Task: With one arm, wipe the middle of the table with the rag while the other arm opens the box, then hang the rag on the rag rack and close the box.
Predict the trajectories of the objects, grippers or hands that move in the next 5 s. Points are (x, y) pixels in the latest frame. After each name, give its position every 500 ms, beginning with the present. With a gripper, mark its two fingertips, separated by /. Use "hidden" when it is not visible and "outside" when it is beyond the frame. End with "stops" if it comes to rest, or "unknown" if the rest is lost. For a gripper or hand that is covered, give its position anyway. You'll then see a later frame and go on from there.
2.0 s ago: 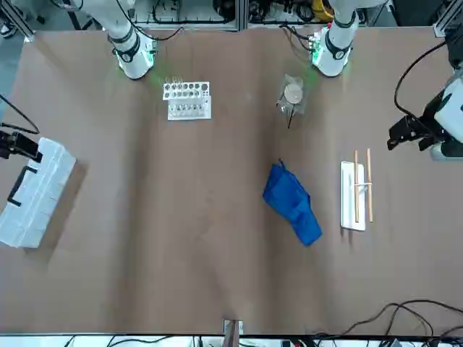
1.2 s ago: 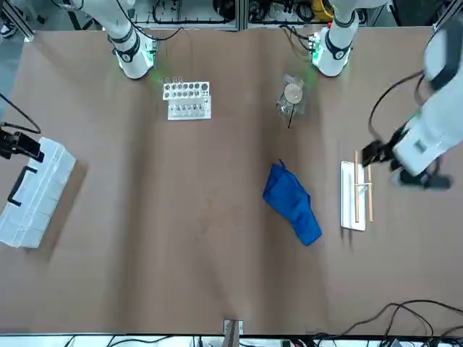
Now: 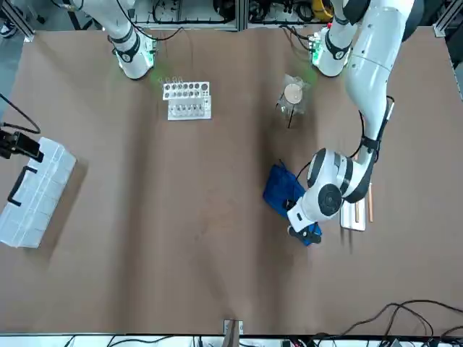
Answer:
blue rag: (292, 202) (290, 201) (274, 187) (248, 191) (226, 194) (219, 199) (249, 220) (254, 225) (226, 222) (214, 220) (235, 217)
left gripper: (41, 161)/(43, 155) (41, 161)/(43, 155) (41, 161)/(43, 155) (55, 168)/(57, 161) (64, 176)/(65, 169) (60, 189)/(62, 180) (45, 200)/(48, 191) (38, 203)/(42, 195) (35, 203)/(39, 194) outside outside
right gripper: (288, 210)/(307, 223) (292, 213)/(298, 218) (273, 200)/(279, 205) (247, 194)/(252, 197) (226, 193)/(231, 195) (223, 202)/(228, 205) (257, 226)/(261, 230) (258, 229)/(262, 233) (223, 213)/(228, 217) (214, 210)/(219, 213) (244, 222)/(248, 225)

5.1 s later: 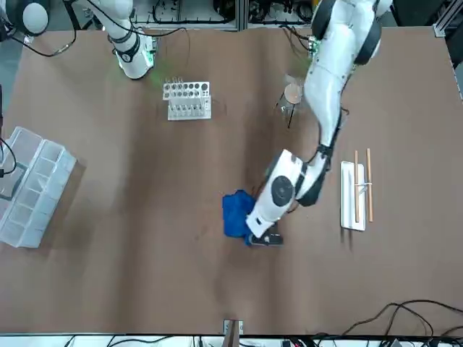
blue rag: (240, 216) (304, 205) (349, 183) (371, 186) (369, 190) (366, 194) stops
clear plastic box with black handle: (28, 188) (28, 188) (28, 188) (28, 188) (28, 188) (28, 188) (29, 188) (30, 188) (31, 189) (36, 193) (38, 196)
left gripper: outside outside (15, 187)/(17, 181) (35, 174)/(37, 168) outside outside outside outside (7, 159)/(10, 155) (8, 171)/(10, 166) (8, 179)/(11, 173)
right gripper: (251, 225)/(255, 228) (306, 200)/(310, 204) (355, 177)/(358, 181) (380, 181)/(383, 185) (372, 190)/(375, 194) (365, 200)/(367, 204) (363, 197)/(370, 204) (360, 195)/(372, 204) (362, 193)/(378, 202) (375, 189)/(400, 190) (388, 177)/(418, 174)

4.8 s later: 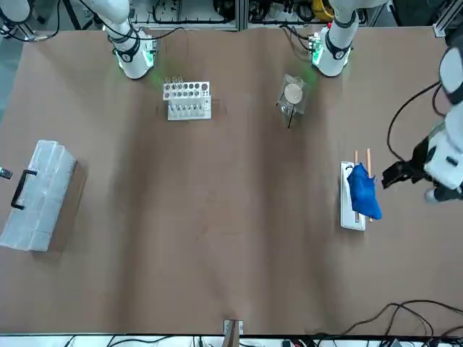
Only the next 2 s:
left gripper: (9, 179)/(11, 173) (8, 180)/(11, 173) (15, 178)/(17, 170) (32, 170)/(34, 162) (48, 161)/(51, 153)
right gripper: (383, 187)/(413, 183) (395, 162)/(426, 159) (400, 145)/(432, 143) (396, 139)/(429, 138) (391, 134)/(425, 133)

